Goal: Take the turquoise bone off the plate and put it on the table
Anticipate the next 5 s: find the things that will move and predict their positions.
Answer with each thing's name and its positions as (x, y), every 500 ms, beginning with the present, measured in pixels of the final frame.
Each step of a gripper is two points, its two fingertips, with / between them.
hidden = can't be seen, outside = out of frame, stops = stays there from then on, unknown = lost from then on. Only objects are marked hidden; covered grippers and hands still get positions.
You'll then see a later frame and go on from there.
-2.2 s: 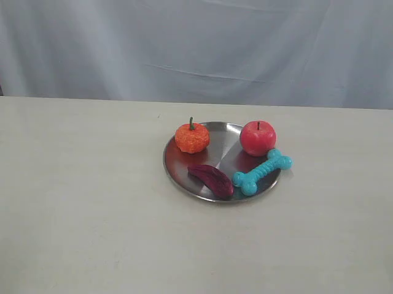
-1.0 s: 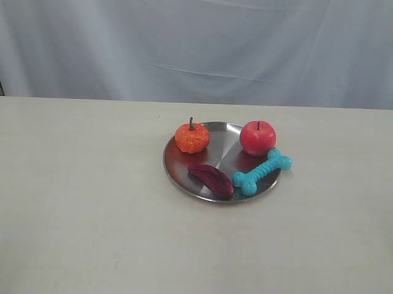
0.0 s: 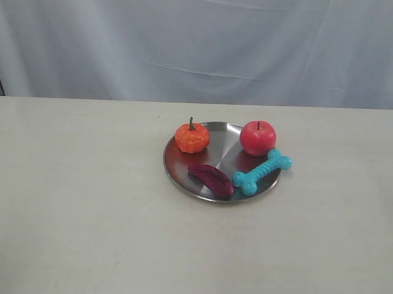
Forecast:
turquoise toy bone: (262, 171) (262, 171) (262, 171) (262, 171) (262, 171) (262, 171) (262, 171) (262, 171) (262, 169) (262, 165) (267, 145)
red apple: (258, 138) (258, 138) (258, 138) (258, 138) (258, 138) (258, 138) (258, 138) (258, 138) (257, 136) (254, 134) (240, 130)
robot's right gripper: outside (377, 62)/(377, 62) (326, 108)/(326, 108) (279, 157)/(309, 156) (271, 163)/(293, 156) (266, 158)/(288, 153) (246, 164)/(273, 167) (248, 169)/(274, 175) (248, 165)/(270, 170) (245, 163)/(271, 170) (246, 167)/(268, 173)

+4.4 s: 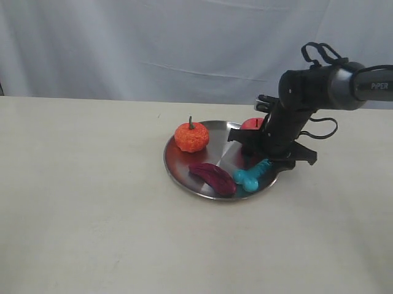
turquoise toy bone: (262, 168) (266, 149) (270, 129) (290, 112) (371, 100) (361, 130) (329, 169) (316, 180) (315, 183) stops
red apple: (257, 135) (243, 131) (229, 127) (219, 124) (225, 129) stops
robot's right gripper: (245, 164)/(272, 171) (245, 167)/(269, 173) (247, 159)/(266, 163) (269, 101)/(291, 103) (358, 80)/(385, 80) (335, 126)/(357, 125) (312, 176)/(332, 175) (303, 172)/(322, 173) (313, 151)/(318, 151) (383, 18)/(383, 18) outside

